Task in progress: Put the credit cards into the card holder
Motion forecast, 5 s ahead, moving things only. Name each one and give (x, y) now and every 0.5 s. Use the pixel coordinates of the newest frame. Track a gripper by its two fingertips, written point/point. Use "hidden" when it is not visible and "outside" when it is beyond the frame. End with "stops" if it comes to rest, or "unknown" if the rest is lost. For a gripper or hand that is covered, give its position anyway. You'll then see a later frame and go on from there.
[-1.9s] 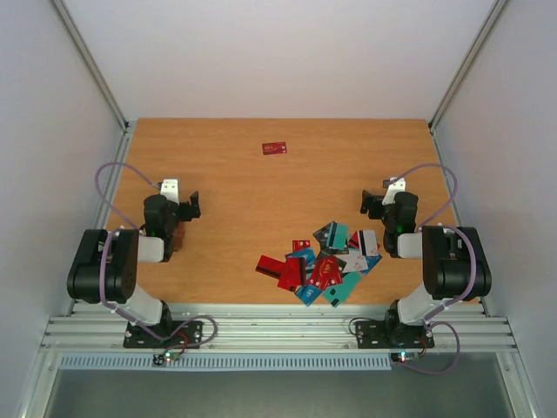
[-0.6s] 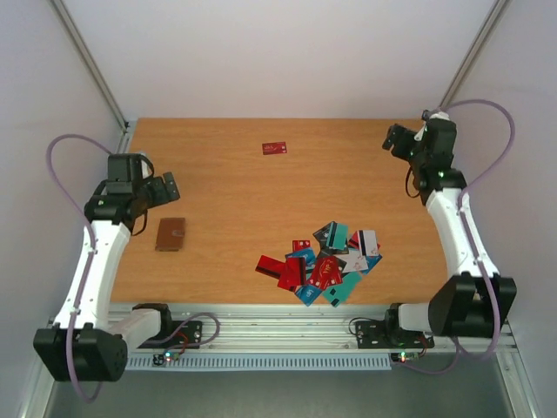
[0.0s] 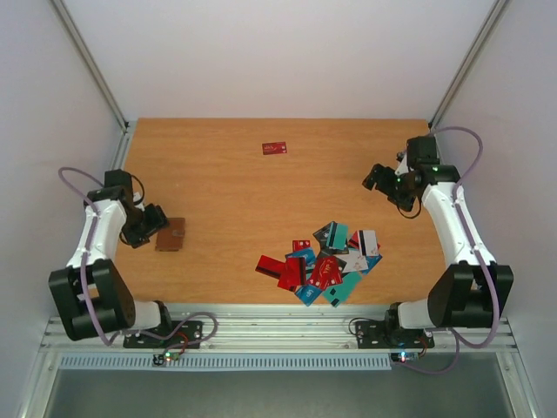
brown leather card holder: (171, 234) (171, 234) (173, 233) (186, 230) (197, 227) (197, 227) (205, 223) (221, 208) (243, 198) (260, 195) (265, 192)
robot's left gripper: (151, 239)/(170, 226) (153, 240)/(169, 230) (161, 242)/(172, 236) (186, 237)/(194, 233) (175, 227)/(190, 223) (181, 235)/(193, 230) (195, 229)/(197, 228) (210, 213)/(211, 213) (229, 199)/(230, 199) (245, 197)/(245, 197) (250, 194)/(250, 194)
robot's right gripper: (360, 189)/(389, 193) (346, 206)/(371, 209) (341, 207)/(366, 210) (334, 217)/(359, 219) (336, 218)/(362, 219) (343, 231)/(369, 231) (347, 237)/(374, 236) (337, 227)/(361, 226) (300, 199)/(313, 196) (271, 198)/(277, 196) (267, 185)/(267, 185)

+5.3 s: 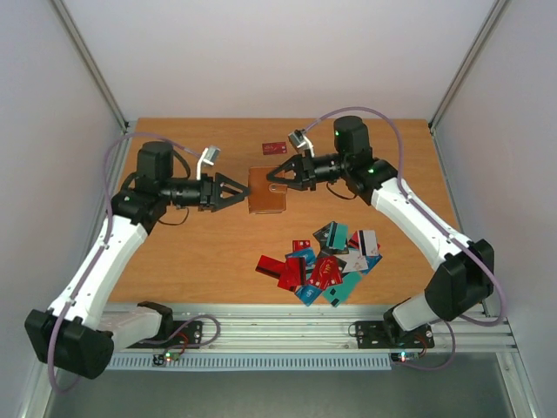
brown leather card holder: (267, 190) (265, 187) (260, 185) (254, 192) (261, 195) (269, 197) (270, 198) (272, 195) (274, 190) (276, 182) (276, 180)
robot's left gripper: (245, 196)/(249, 192) (254, 192)/(256, 188) (255, 189)/(255, 189) (246, 194)/(247, 194) (259, 197)/(260, 196) (265, 201)/(267, 200) (268, 200)/(269, 200) (268, 200)/(270, 200) (269, 193)/(270, 193) (273, 185)/(274, 185) (270, 182)/(271, 182)
robot's right gripper: (269, 182)/(269, 182) (266, 179)/(266, 178) (269, 176)/(282, 171) (275, 198)/(290, 191) (265, 201)/(279, 197) (272, 203)/(282, 200) (287, 203)/(288, 203) (292, 210)/(296, 209) (288, 199)/(298, 196) (282, 193)/(284, 193) (294, 192)/(298, 192)

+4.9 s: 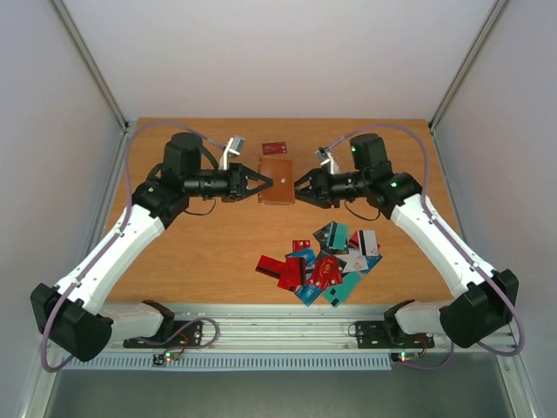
brown leather card holder: (277, 180) (277, 176) (278, 175) (278, 175) (278, 173) (278, 172) (279, 172) (280, 172) (274, 188) (259, 217) (255, 227)
robot's left gripper: (270, 183)/(271, 183) (272, 179)/(273, 179) (273, 178)/(273, 177) (273, 178)/(273, 177) (273, 176)/(273, 176) (273, 176)/(273, 175) (273, 175)/(274, 175) (275, 176)/(275, 176) (269, 190)/(270, 189) (252, 221)/(259, 216) (232, 229)/(252, 229)
robot's right gripper: (289, 195)/(294, 194) (293, 188)/(295, 187) (297, 190)/(299, 190) (298, 189)/(299, 188) (299, 188)/(300, 188) (298, 188)/(300, 187) (296, 183)/(297, 183) (296, 184)/(296, 184) (290, 192)/(290, 193) (272, 219)/(272, 219) (268, 229)/(268, 229)

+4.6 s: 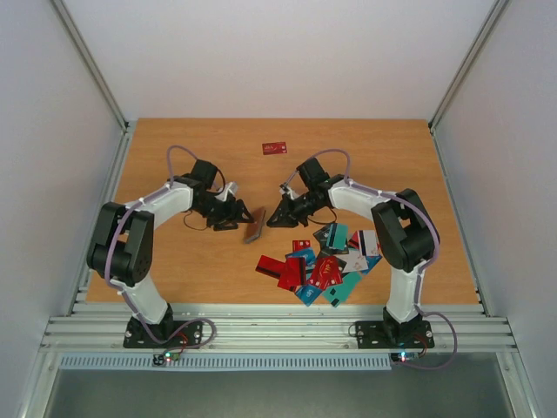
brown leather card holder: (255, 226) (256, 227) (256, 228) (256, 228) (254, 228) (251, 227) (244, 227) (244, 228) (248, 230) (254, 233) (250, 235)
robot's left gripper: (240, 227)/(254, 221) (233, 229)/(256, 232) (240, 231)/(268, 239) (238, 230)/(265, 237) (232, 223)/(259, 229) (227, 223)/(244, 225) (232, 230)/(232, 230) (233, 231)/(233, 231) (238, 232)/(239, 232) (244, 236)/(244, 236) (234, 239)/(244, 237)
robot's right gripper: (268, 225)/(268, 225) (268, 229)/(268, 229) (267, 226)/(268, 226) (268, 228)/(268, 228) (269, 230)/(269, 230) (270, 231)/(270, 231) (269, 230)/(269, 230) (272, 229)/(278, 228) (263, 227)/(265, 226) (250, 235)/(251, 235) (239, 236)/(243, 236)

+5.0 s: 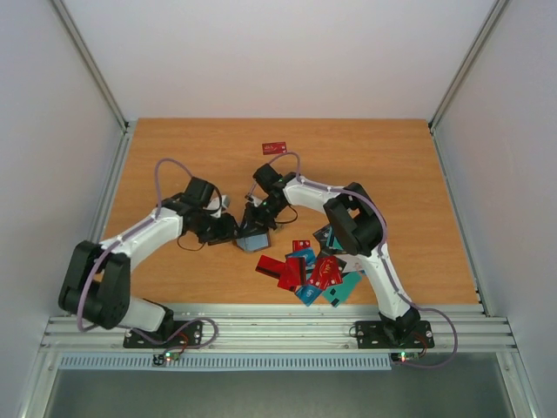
robot's left gripper: (233, 238)/(244, 236) (230, 231)/(244, 229) (245, 233)/(257, 233) (263, 248)/(273, 250) (300, 268)/(308, 271) (310, 271)/(318, 273) (312, 270)/(319, 272) (306, 276)/(313, 278) (301, 280)/(307, 283) stops
robot's right gripper: (239, 236)/(242, 236) (236, 233)/(243, 234) (238, 225)/(246, 225) (278, 234)/(289, 233) (319, 281)/(338, 282) (332, 301)/(354, 306) (324, 304)/(348, 313) (321, 299)/(343, 308) (318, 299)/(338, 307) (325, 304)/(339, 307) (335, 306)/(345, 308)

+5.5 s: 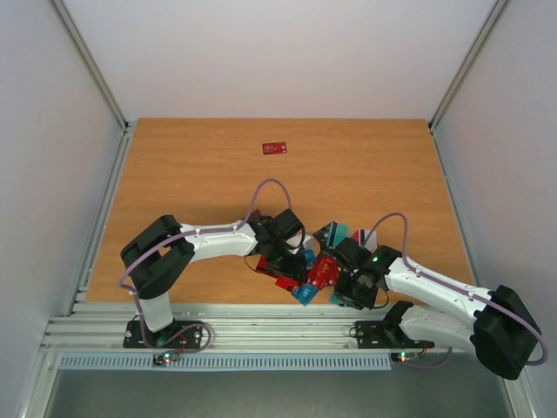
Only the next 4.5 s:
teal card with black stripe: (345, 295) (346, 291) (346, 281) (325, 244) (304, 206) (298, 197) (299, 198) (302, 202) (306, 216) (304, 236)
robot's left gripper: (302, 280)/(308, 282) (303, 279)/(309, 282) (304, 276)/(311, 278) (293, 249)/(302, 249) (281, 220)/(290, 217) (287, 215)/(290, 212) (291, 213)/(292, 211) (291, 216)/(291, 216) (296, 229)/(296, 229) (295, 246)/(295, 246)
robot's right gripper: (341, 304)/(346, 305) (341, 296)/(342, 296) (341, 284)/(341, 284) (328, 257)/(328, 257) (306, 224)/(306, 224) (301, 216)/(301, 216) (301, 217)/(301, 217) (302, 218)/(302, 218) (309, 236)/(315, 236) (328, 261)/(343, 264)

